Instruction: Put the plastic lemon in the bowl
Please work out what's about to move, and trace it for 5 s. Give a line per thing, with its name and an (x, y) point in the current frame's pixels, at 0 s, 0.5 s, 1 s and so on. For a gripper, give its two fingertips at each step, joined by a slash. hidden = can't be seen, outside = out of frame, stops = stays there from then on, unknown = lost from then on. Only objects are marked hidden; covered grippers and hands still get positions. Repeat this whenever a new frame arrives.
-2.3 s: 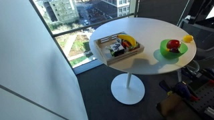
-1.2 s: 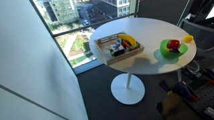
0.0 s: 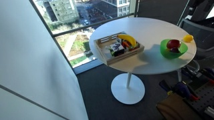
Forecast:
gripper: (205, 12)/(190, 16) (206, 15)/(191, 18) (205, 18)/(191, 21) (205, 19)/(191, 22) (204, 21)/(190, 24) (203, 26)/(189, 29) (203, 28)/(189, 30) (200, 31)/(187, 33) (199, 33)/(186, 35) (198, 34)/(185, 36) (196, 35)/(183, 36)

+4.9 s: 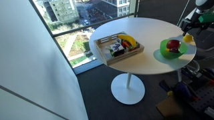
yellow plastic lemon: (188, 39) (188, 39) (188, 39) (190, 37) (191, 34) (190, 29) (188, 26) (189, 25) (188, 29) (185, 34) (181, 35)
gripper: (196, 35)/(184, 36) (196, 36)/(183, 37) (193, 38)/(184, 39) (193, 38)/(185, 38) (195, 34)/(187, 35) (194, 28)/(185, 29) (191, 26)/(183, 28) (193, 24)/(186, 27) (191, 27)/(185, 31) (187, 33)/(182, 37) (182, 34)/(177, 38)

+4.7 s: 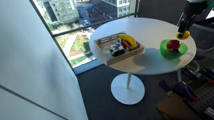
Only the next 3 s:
yellow plastic lemon: (183, 35) (180, 35) (180, 36) (182, 42) (183, 47) stops
gripper: (185, 33)/(180, 38) (182, 34)/(177, 38) (182, 35)/(177, 39) (187, 32)/(179, 38) (192, 33)/(182, 39) (200, 34)/(187, 40) (201, 34)/(187, 39)

